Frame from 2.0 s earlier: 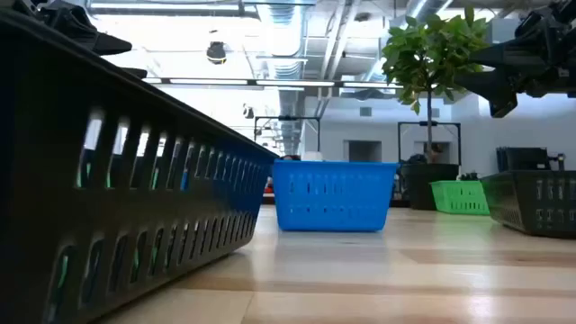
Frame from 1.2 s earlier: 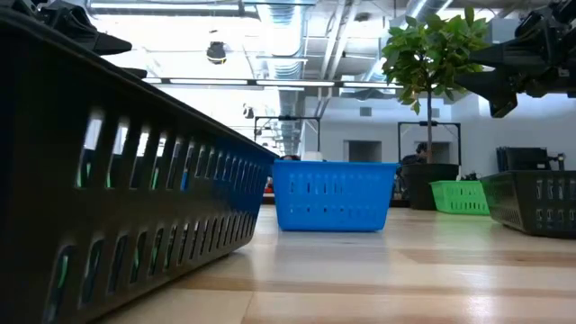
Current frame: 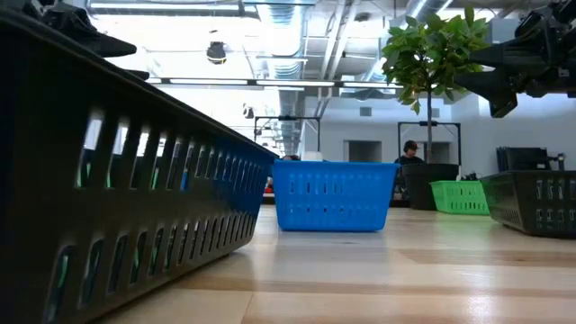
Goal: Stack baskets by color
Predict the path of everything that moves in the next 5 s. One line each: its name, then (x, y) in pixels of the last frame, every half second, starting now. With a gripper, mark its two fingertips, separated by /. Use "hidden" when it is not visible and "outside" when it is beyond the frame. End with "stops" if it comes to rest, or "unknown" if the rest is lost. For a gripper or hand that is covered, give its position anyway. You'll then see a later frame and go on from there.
black plastic basket: (556, 203) (556, 203) (556, 203) (556, 203) (556, 203) (556, 203) (556, 203) (555, 203) (540, 203) (494, 202) (489, 202)
robot's left gripper: (147, 76)/(136, 51) (151, 85)/(148, 56) (152, 93)/(153, 66) (142, 13)/outside (146, 3)/outside (148, 15)/outside (147, 21)/outside stops
robot's right gripper: (468, 61)/(453, 84) (464, 34)/(453, 70) (460, 38)/(451, 74) outside/(469, 7) (462, 39)/(479, 69) (531, 117)/outside (570, 146)/outside outside (546, 213)/outside (450, 203)/(487, 211) (446, 153)/(477, 163)

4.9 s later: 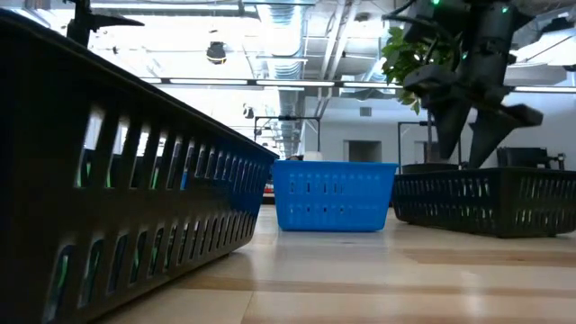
green plastic basket: (465, 197) (465, 197) (465, 197) (464, 196) (456, 188) (408, 124) (300, 52) (197, 48) (153, 75) (131, 86) (126, 92)
robot's left gripper: (146, 24)/outside (146, 25)/(151, 0) (145, 30)/(151, 6) (145, 31)/(150, 7) (145, 31)/(150, 7) (145, 31)/(150, 7) (143, 35)/(149, 12) stops
robot's right gripper: (441, 159)/(472, 170) (464, 154)/(483, 157) (476, 163)/(484, 161) (480, 193)/(484, 186) (495, 204)/(495, 204) (403, 121)/(403, 121) (309, 36)/(309, 36) (221, 64)/(221, 63) (174, 109)/(174, 108) (179, 120)/(178, 119) (175, 118)/(173, 116)

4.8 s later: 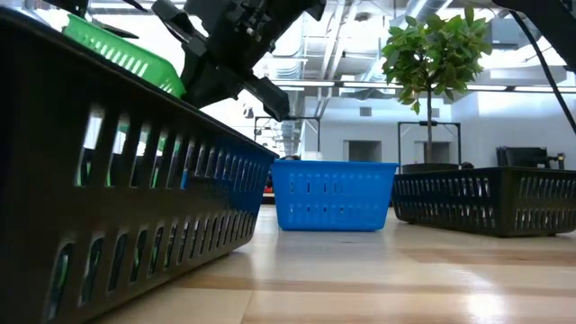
green plastic basket: (124, 76) (129, 116) (134, 148) (136, 155) (137, 167) (138, 178) stops
blue plastic basket: (334, 195) (334, 195) (334, 195) (334, 195) (334, 195) (334, 195) (334, 195) (334, 195) (336, 192) (342, 189) (358, 197)
blue plastic basket: (214, 187) (214, 187) (214, 187) (214, 187) hidden hidden hidden hidden hidden hidden (253, 126)
robot's right gripper: (172, 115)/(171, 114) (176, 119)/(171, 114) (163, 145)/(160, 141) (175, 152)/(169, 147) (183, 156)/(166, 139) (221, 107)/(219, 103) (234, 162)/(224, 155) (223, 164)/(215, 155) (224, 178)/(217, 169) (233, 197)/(228, 191) (227, 114)/(227, 114)

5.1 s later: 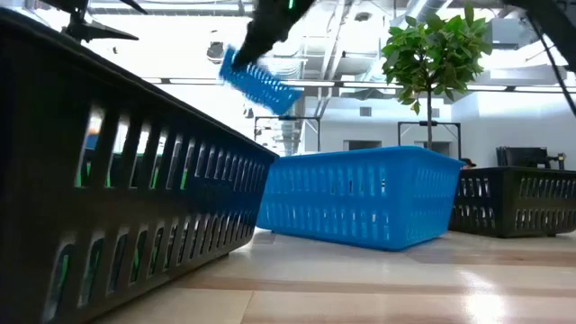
blue plastic basket: (358, 197) (358, 197) (363, 197) (368, 198) (372, 198) (371, 198) (371, 198) (371, 198) (370, 198) (369, 197) (341, 196)
blue plastic basket: (259, 82) (371, 28) (379, 81) (376, 115) (375, 117) (372, 184) (372, 184) (372, 184) (371, 184) (370, 184) (342, 186)
robot's right gripper: (234, 72)/(235, 72) (306, 10)/(306, 11) (280, 75)/(280, 75) (281, 121)/(282, 122) (280, 120)/(285, 122) (277, 109)/(295, 117) outside (402, 65)/(432, 81) (360, 9)/(390, 36) (482, 140)/(505, 147) (333, 173)/(354, 178)

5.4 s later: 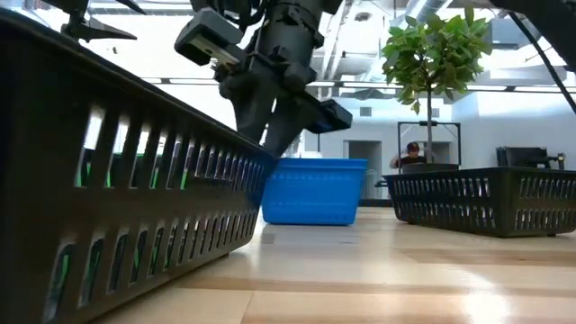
black plastic basket: (489, 202) (489, 202) (489, 202) (489, 202) (489, 202) (489, 202) (470, 201) (454, 200) stops
robot's right gripper: (243, 162)/(263, 171) (342, 74)/(359, 83) (513, 40)/(527, 46) (488, 22)/(500, 25) (560, 96)/outside outside (517, 186)/(532, 187) (435, 135)/(446, 140) (362, 107)/(378, 113) (345, 174)/(367, 174) (352, 194)/(363, 193)

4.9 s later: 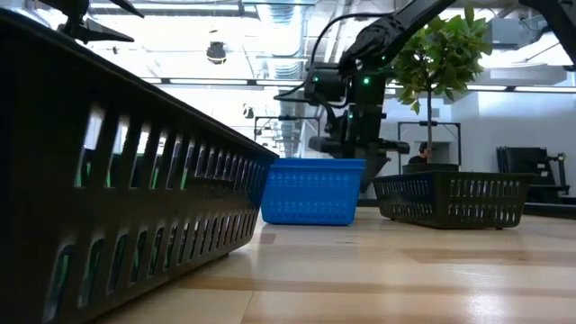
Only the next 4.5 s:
black plastic basket: (453, 200) (453, 200) (453, 200) (451, 200) (446, 200) (440, 200) stops
black plastic basket: hidden hidden hidden (446, 135) (433, 151) (431, 157) (438, 169) (439, 172) (440, 179) (441, 188)
robot's right gripper: (349, 193)/(365, 193) (355, 171)/(356, 171) (452, 99)/(455, 99) (488, 117)/(491, 117) (477, 120)/(481, 121) (470, 134)/(477, 135) (469, 134)/(488, 137) (468, 108)/(500, 116) (472, 135)/(501, 137) (486, 138)/(488, 138)

